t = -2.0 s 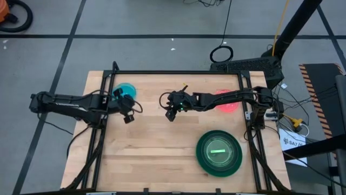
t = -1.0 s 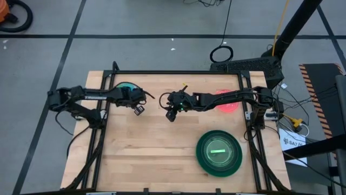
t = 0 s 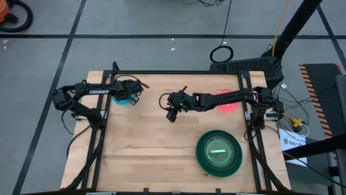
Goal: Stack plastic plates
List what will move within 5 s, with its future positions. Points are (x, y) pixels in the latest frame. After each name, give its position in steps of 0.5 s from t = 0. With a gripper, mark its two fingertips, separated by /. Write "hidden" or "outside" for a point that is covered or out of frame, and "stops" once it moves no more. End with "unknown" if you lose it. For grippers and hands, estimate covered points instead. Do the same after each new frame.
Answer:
translucent blue plastic plate: (124, 94) (124, 94) (124, 94) (124, 94) (124, 94) (125, 95) (130, 102) (134, 106) stops
robot's left gripper: (125, 91)/(126, 92) (124, 92)/(125, 92) (125, 94)/(126, 95) (127, 95)/(128, 96) (129, 97)/(130, 98) (132, 100)/(133, 101) (139, 109)/(139, 110) (145, 111)/(146, 112) (139, 92)/(140, 93) (134, 87)/(134, 88) (133, 88)/(134, 89)
robot's right gripper: (164, 108)/(167, 104) (164, 110)/(166, 106) (164, 110)/(166, 106) (164, 112)/(166, 107) (164, 115)/(166, 110) (164, 115)/(166, 110) (168, 116)/(170, 112) (164, 109)/(166, 105) (146, 105)/(148, 100) (142, 98)/(144, 94) (143, 100)/(145, 96)

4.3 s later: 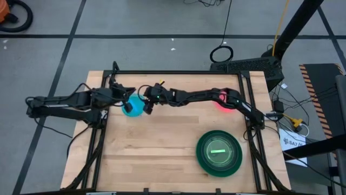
translucent blue plastic plate: (134, 106) (134, 105) (135, 104) (136, 103) (134, 108) (134, 110) (138, 113) (149, 119) (159, 125) (166, 132) (183, 139)
robot's right gripper: (141, 99)/(144, 95) (143, 100)/(145, 96) (144, 102)/(147, 97) (144, 102)/(148, 97) (142, 106)/(145, 101) (143, 104)/(144, 101) (144, 102)/(144, 102) (147, 103)/(147, 103) (157, 113)/(157, 113) (162, 120)/(162, 120) (178, 120)/(178, 120)

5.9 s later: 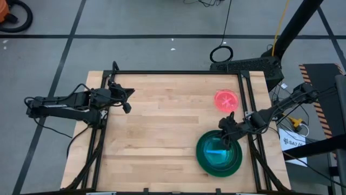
robot's left gripper: (134, 89)/(135, 90) (141, 92)/(142, 93) (154, 98)/(155, 99) stops
robot's right gripper: (215, 137)/(216, 136) (214, 131)/(215, 128) (211, 112)/(213, 111) (211, 98)/(212, 97) (213, 91)/(214, 89) (217, 91)/(217, 88) (221, 95)/(219, 90) (221, 92)/(219, 87) (219, 93)/(217, 89) stops

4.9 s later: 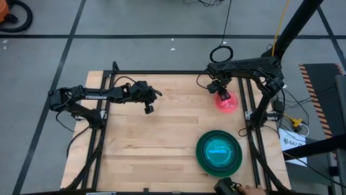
translucent pink plastic plate: (226, 101) (223, 101) (221, 100) (212, 98) (204, 103) (211, 128) (219, 143) (218, 147) (218, 149) stops
robot's left gripper: (157, 97)/(157, 98) (157, 97)/(157, 98) (157, 97)/(157, 98) (157, 97)/(157, 98) (157, 97)/(157, 98) (156, 99)/(156, 99) (158, 100)/(158, 101) (159, 102)/(159, 103) (156, 116)/(156, 117) (139, 111)/(139, 112) (127, 106)/(127, 107)
robot's right gripper: (218, 94)/(217, 91) (218, 92)/(217, 91) (217, 90)/(217, 90) (213, 80)/(213, 80) (208, 90)/(208, 90) (213, 117)/(213, 117) (226, 130)/(226, 130) (222, 133)/(223, 129) (209, 129)/(208, 125) (211, 120)/(210, 117) (217, 121)/(216, 118)

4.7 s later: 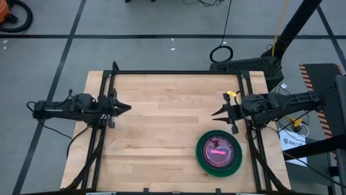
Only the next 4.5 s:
robot's right gripper: (212, 119)/(212, 116) (221, 118)/(221, 115) (221, 114)/(221, 111) (217, 116)/(217, 113) stops

